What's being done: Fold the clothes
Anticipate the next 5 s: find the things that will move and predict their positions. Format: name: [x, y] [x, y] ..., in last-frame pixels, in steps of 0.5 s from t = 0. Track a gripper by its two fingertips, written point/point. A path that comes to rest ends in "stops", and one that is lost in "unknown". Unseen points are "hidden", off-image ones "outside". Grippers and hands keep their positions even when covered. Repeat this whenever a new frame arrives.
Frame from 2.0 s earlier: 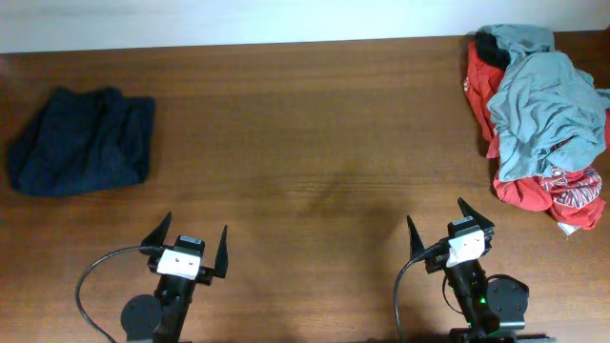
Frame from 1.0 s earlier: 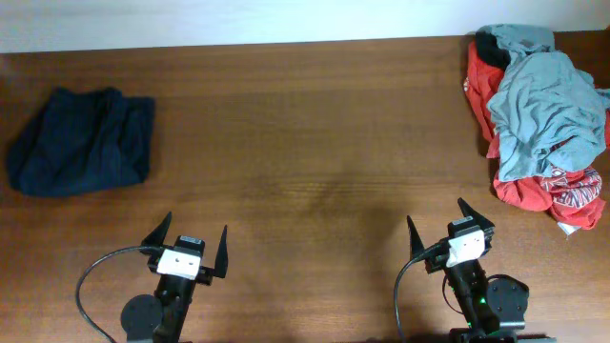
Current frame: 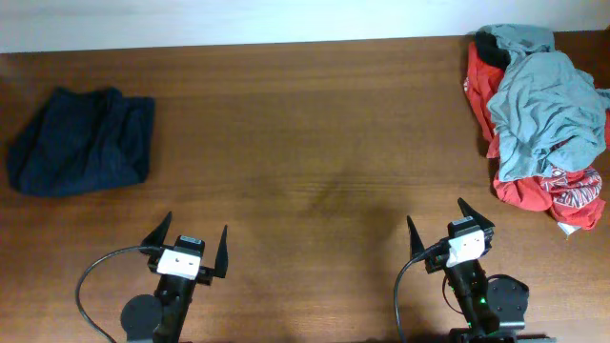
robot's left gripper: [172, 214]/[224, 227] [172, 214]/[224, 227] [172, 214]/[224, 227] [175, 213]/[226, 227] [194, 207]/[242, 229] [198, 134]/[243, 156] [220, 129]/[254, 140] [256, 130]/[296, 147] [253, 123]/[297, 140] [250, 124]/[294, 140] [245, 122]/[290, 138]
robot's right gripper: [410, 217]/[459, 200] [410, 217]/[459, 200] [410, 217]/[459, 200] [406, 219]/[454, 200] [403, 219]/[451, 194] [407, 183]/[455, 156] [396, 160]/[436, 145] [459, 128]/[508, 135] [553, 122]/[592, 155] [543, 123]/[573, 150] [541, 134]/[556, 146]

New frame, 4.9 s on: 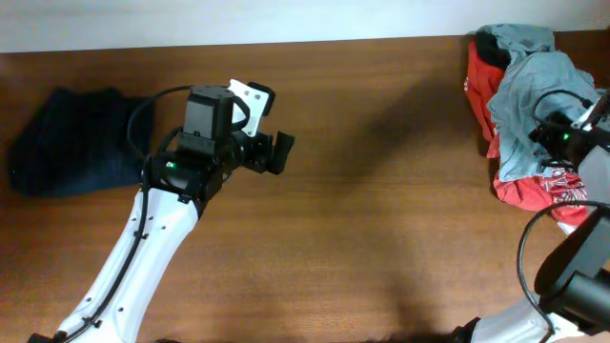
light blue t-shirt: [544, 107] [544, 107] [539, 99] [526, 78] [404, 81] [408, 98] [408, 104] [405, 104] stops
robot's left gripper: [246, 123]/[291, 139] [240, 122]/[286, 137] [239, 123]/[285, 138] [241, 123]/[287, 138] [233, 123]/[282, 141] [246, 130]/[291, 159] [289, 139]/[319, 171] [316, 126]/[340, 150] [352, 133]/[372, 162] [357, 135]/[386, 162] [353, 133]/[390, 155]
robot's right gripper: [540, 130]/[561, 149] [549, 138]/[549, 139] [563, 80]/[564, 80] outside outside outside outside stops

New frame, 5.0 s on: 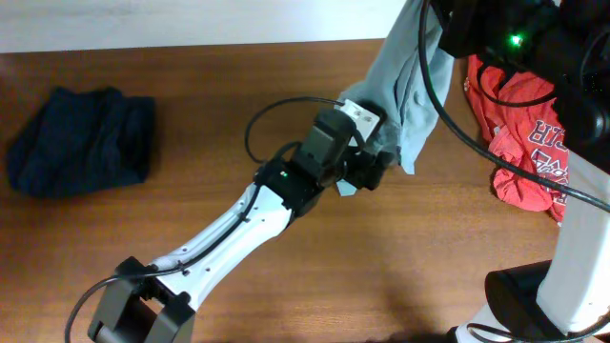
light blue t-shirt: [400, 103] [397, 106] [393, 107] [387, 113] [379, 123] [353, 132] [329, 138] [271, 165] [255, 174] [252, 176] [250, 178]
robot's left gripper: [353, 133]/[390, 155] [336, 119]/[373, 133] [332, 111]/[366, 122] [341, 114]/[341, 114] [288, 102]/[288, 102] [252, 93]/[252, 93] [221, 82]/[221, 82] [192, 81]/[192, 81] [189, 81]/[189, 81] [168, 90]/[168, 90] [170, 89]/[170, 89]
robot's right gripper: outside outside [425, 5]/[425, 5] [425, 7]/[425, 7] [429, 22]/[429, 22] [424, 61]/[425, 60] [398, 78]/[400, 78] [405, 97]/[417, 95] [358, 162]/[372, 158] [319, 196]/[333, 188] [319, 217]/[332, 206]

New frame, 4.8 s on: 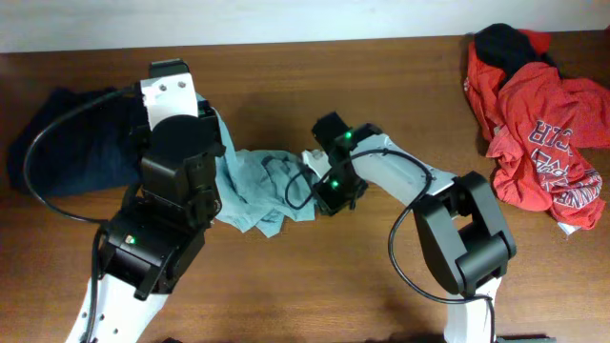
light blue t-shirt: [250, 178] [250, 178] [250, 178] [250, 178] [250, 178] [251, 178] [261, 171] [277, 150] [286, 166] [310, 161] [320, 96]
robot's left gripper: [170, 89]/[170, 89] [170, 90]/[170, 90] [168, 91]/[168, 91] [168, 93]/[168, 93] [169, 94]/[169, 94] [170, 94]/[170, 94] [171, 94]/[171, 94] [113, 97]/[113, 97] [68, 96]/[68, 96] [97, 73]/[97, 73] outside
robot's right gripper: [322, 213]/[336, 204] [309, 222]/[327, 207] [308, 227]/[330, 209] [287, 214]/[313, 202] [299, 214]/[318, 208] [312, 212]/[312, 212] [372, 100]/[372, 100] [470, 56]/[470, 56] [560, 65]/[560, 65] [535, 41]/[535, 41] outside

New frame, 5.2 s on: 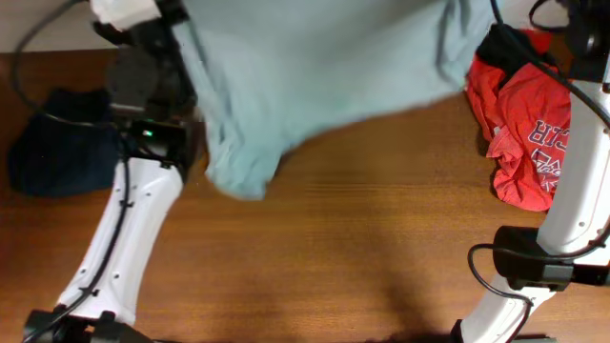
light blue t-shirt: [319, 62] [318, 50] [323, 64] [331, 99] [327, 117] [327, 140] [328, 152] [329, 149] stops
robot's left gripper: outside outside [172, 44]/[172, 44] [191, 109]/[191, 109] [182, 140]/[182, 140] [198, 190]/[198, 190] [199, 203]/[199, 203] [215, 198]/[215, 198] [204, 162]/[204, 162] [208, 153]/[208, 153] [209, 148]/[209, 148]
robot's right gripper: outside outside [505, 37]/[505, 38] [499, 72]/[499, 72] [493, 137]/[493, 137] [477, 184]/[478, 184] [477, 222]/[477, 222] [488, 214]/[488, 214] [490, 193]/[491, 194] [480, 183]/[481, 183] [467, 179]/[467, 179]

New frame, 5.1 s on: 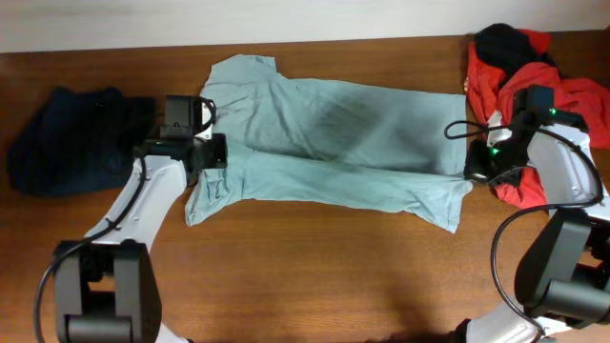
robot's left gripper: [210, 149]/[210, 149] [189, 146]/[231, 144] [176, 78]/[224, 77] [196, 58]/[237, 59] [204, 37]/[243, 39] [221, 42]/[257, 45] [231, 55]/[257, 57] [247, 64]/[265, 66] [254, 65]/[254, 65] [247, 52]/[247, 52] [244, 58]/[244, 58]
robot's right gripper: [467, 177]/[467, 177] [448, 169]/[483, 182] [470, 102]/[506, 114] [447, 78]/[482, 82] [443, 84]/[476, 87] [442, 88]/[476, 91] [442, 91]/[475, 94] [441, 96]/[475, 99] [441, 96]/[475, 99] [443, 86]/[476, 89] [433, 107]/[463, 109]

